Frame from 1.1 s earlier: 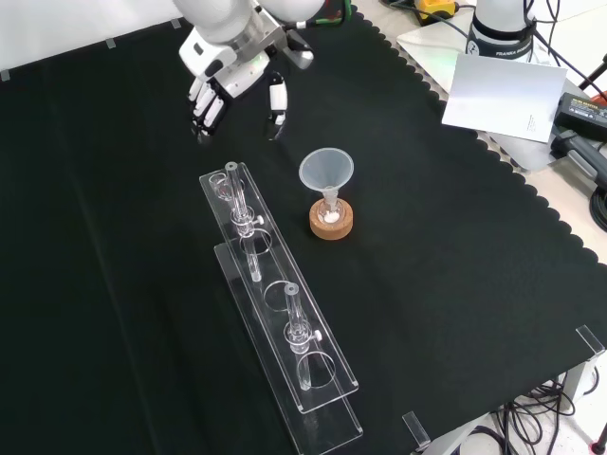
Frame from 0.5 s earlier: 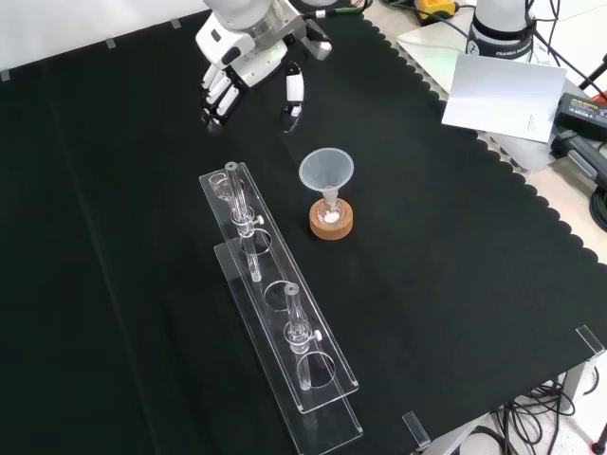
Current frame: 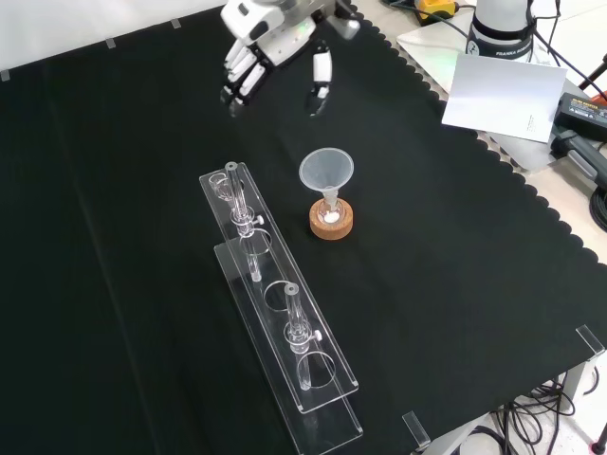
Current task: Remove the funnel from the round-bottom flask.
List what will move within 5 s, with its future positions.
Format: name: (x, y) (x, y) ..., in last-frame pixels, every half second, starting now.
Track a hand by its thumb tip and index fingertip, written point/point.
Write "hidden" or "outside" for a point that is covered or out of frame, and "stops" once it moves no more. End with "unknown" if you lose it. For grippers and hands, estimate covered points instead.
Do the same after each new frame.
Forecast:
translucent plastic funnel: (327, 176) (327, 176) (327, 176) (327, 176) (327, 176) (327, 176) (327, 176) (329, 176) (330, 176) (332, 173) (335, 160)
white five-fingered robot hand: (313, 113)/(235, 114) (358, 112)/(277, 115) (377, 125)/(290, 131) (382, 143)/(292, 154) (382, 159)/(294, 175) (377, 169)/(290, 188) (373, 172)/(289, 192) (370, 173)/(293, 191) (368, 174)/(297, 190) (367, 173)/(301, 187) (369, 162)/(303, 173)

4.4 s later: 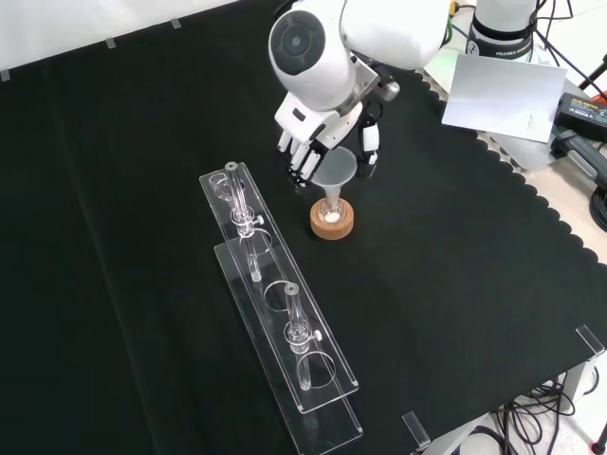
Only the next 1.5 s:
translucent plastic funnel: (331, 175) (334, 162) (337, 149) (340, 136)
white five-fingered robot hand: (366, 175)/(301, 190) (368, 164)/(303, 175) (371, 153)/(305, 161) (373, 142)/(307, 147)

